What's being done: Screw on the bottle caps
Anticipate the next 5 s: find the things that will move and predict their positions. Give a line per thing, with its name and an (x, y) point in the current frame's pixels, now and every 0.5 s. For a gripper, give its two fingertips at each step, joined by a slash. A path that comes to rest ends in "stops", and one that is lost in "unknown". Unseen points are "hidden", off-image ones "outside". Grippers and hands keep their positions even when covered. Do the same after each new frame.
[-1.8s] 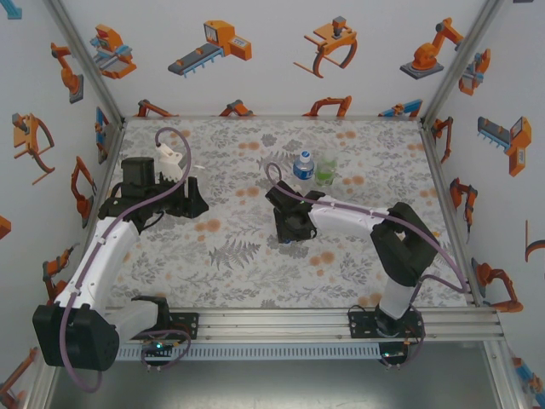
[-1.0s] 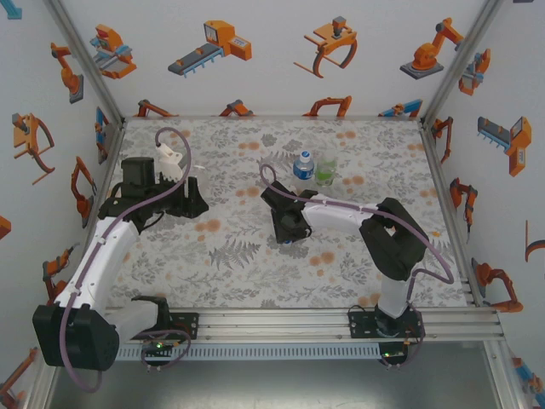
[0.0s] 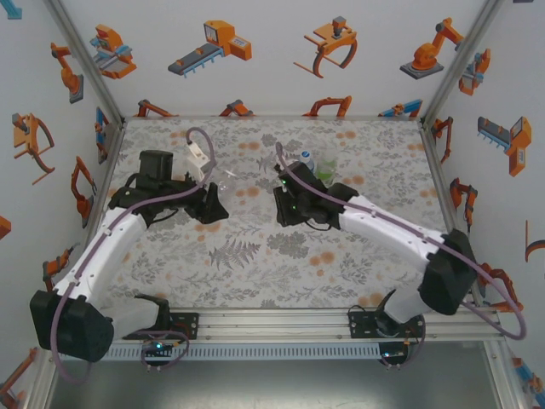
blue and white bottle cap: hidden (286, 212) (276, 230) (267, 234) (263, 237) (263, 243) (265, 245) hidden (255, 228) (257, 226) (261, 227)
clear plastic bottle: (218, 195) (233, 223) (233, 237) (232, 239) (232, 241) (233, 247) (232, 247) (228, 245) (227, 241) (229, 237) (232, 237)
robot's left gripper: (220, 191)/(230, 200) (243, 212)/(245, 232) (245, 227)/(245, 248) (245, 230)/(245, 251) (245, 233)/(244, 254) (246, 240)/(243, 261) (247, 241)/(244, 262) (239, 241)/(239, 261) (238, 235)/(240, 255) (239, 230)/(242, 249) (245, 226)/(247, 246)
robot's right gripper: (276, 205)/(285, 203) (280, 204)/(287, 195) (270, 230)/(272, 217) (262, 237)/(262, 223) (257, 239)/(257, 226) (257, 250)/(254, 237) (256, 246)/(255, 233) (246, 222)/(253, 221) (257, 213)/(264, 218) (260, 208)/(267, 213) (261, 202)/(277, 205)

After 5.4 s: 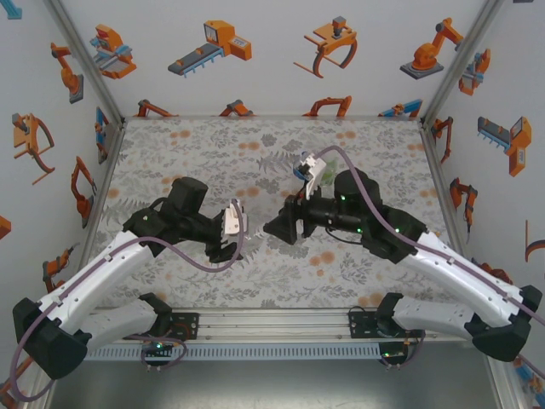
robot's right gripper: (265, 210)/(277, 198) (261, 204)/(272, 197) (267, 203)/(276, 207) (268, 210)/(278, 215) (265, 209)/(274, 214) (266, 208)/(273, 212) (265, 215)/(270, 211) (264, 228)/(266, 218) (260, 233)/(261, 223) (257, 228)/(261, 220) (263, 219)/(270, 224)

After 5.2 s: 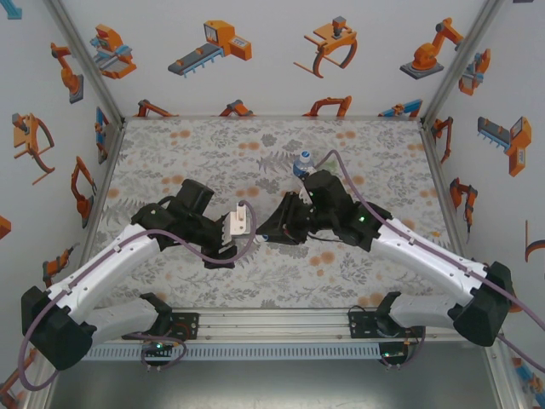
robot's left gripper: (245, 241)/(245, 259) (252, 235)/(252, 254) (255, 236)/(253, 255) (256, 238)/(254, 257) (257, 239)/(254, 258) (257, 240)/(253, 259) (253, 240)/(251, 259) (246, 237)/(246, 256) (254, 233)/(253, 252) (256, 235)/(254, 255) (257, 238)/(254, 258)
robot's right gripper: (263, 218)/(270, 224) (262, 212)/(274, 221) (270, 205)/(283, 198) (267, 236)/(267, 213) (263, 237)/(262, 217) (262, 236)/(261, 224) (259, 224)/(263, 216) (262, 214)/(269, 219) (261, 203)/(274, 207) (258, 213)/(265, 199) (261, 240)/(259, 218)

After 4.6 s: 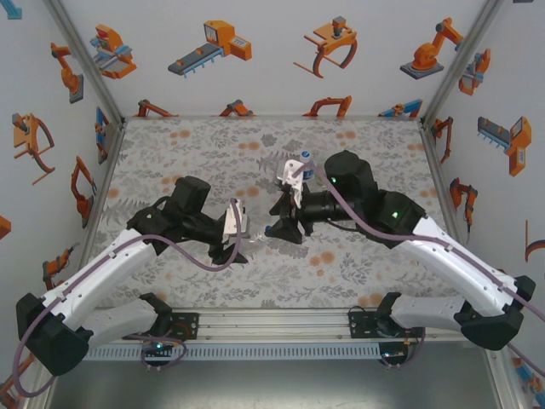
robot's right gripper: (260, 222)/(263, 204) (260, 243)/(257, 223) (258, 241)/(256, 225) (255, 234)/(256, 223) (258, 213)/(266, 216) (256, 203)/(270, 206) (257, 203)/(268, 195) (256, 232)/(258, 211) (257, 236)/(257, 221) (255, 223)/(259, 214) (261, 207)/(269, 210)

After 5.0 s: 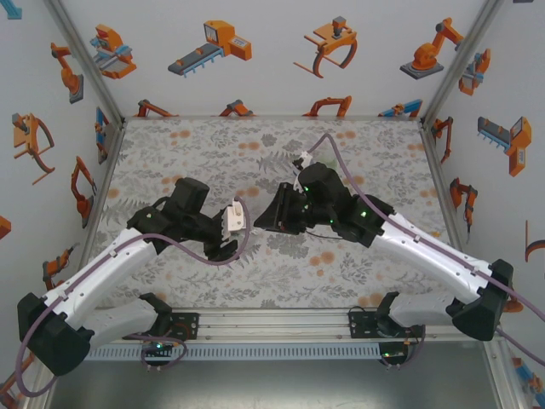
blue and white bottle cap: (260, 227) (261, 226) (261, 227) (267, 228) (268, 231) (269, 234) (269, 236) (269, 237) (267, 236) (262, 229) (262, 224)
clear plastic bottle: (232, 237) (232, 236) (232, 236) (236, 238) (238, 240) (239, 242) (240, 244) (240, 245) (238, 244) (235, 238) (235, 234)
robot's left gripper: (248, 232)/(248, 251) (248, 231)/(249, 250) (248, 231)/(249, 250) (251, 232)/(251, 252) (255, 235)/(254, 255) (257, 237)/(254, 257) (258, 239)/(254, 259) (258, 240)/(254, 260) (257, 240)/(254, 260) (249, 231)/(250, 249) (248, 226)/(250, 245)
robot's right gripper: (261, 207)/(269, 210) (264, 205)/(272, 209) (264, 205)/(272, 209) (265, 202)/(275, 205) (270, 195)/(280, 198) (262, 202)/(268, 189) (265, 240)/(262, 216) (264, 240)/(262, 223) (262, 238)/(260, 226) (260, 208)/(266, 208) (263, 202)/(271, 206)

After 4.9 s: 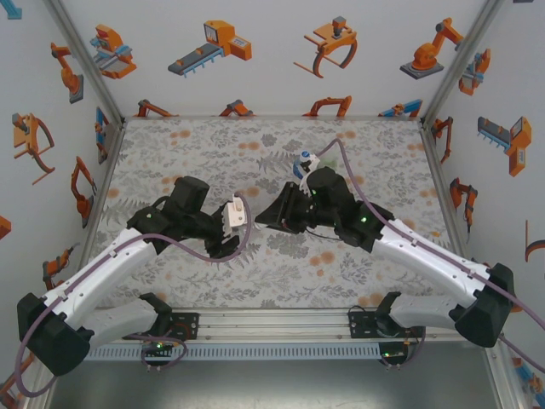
robot's left gripper: (247, 227)/(249, 246) (256, 231)/(255, 250) (257, 235)/(255, 255) (257, 236)/(255, 255) (257, 237)/(254, 256) (251, 234)/(251, 252) (248, 229)/(249, 248) (255, 232)/(254, 251) stops
robot's right gripper: (264, 203)/(270, 208) (254, 202)/(264, 192) (261, 236)/(259, 216) (262, 237)/(260, 220) (261, 234)/(260, 221) (259, 210)/(266, 209) (262, 204)/(270, 208) (254, 196)/(265, 187) (261, 232)/(260, 210) (260, 238)/(258, 219) (257, 233)/(256, 221)

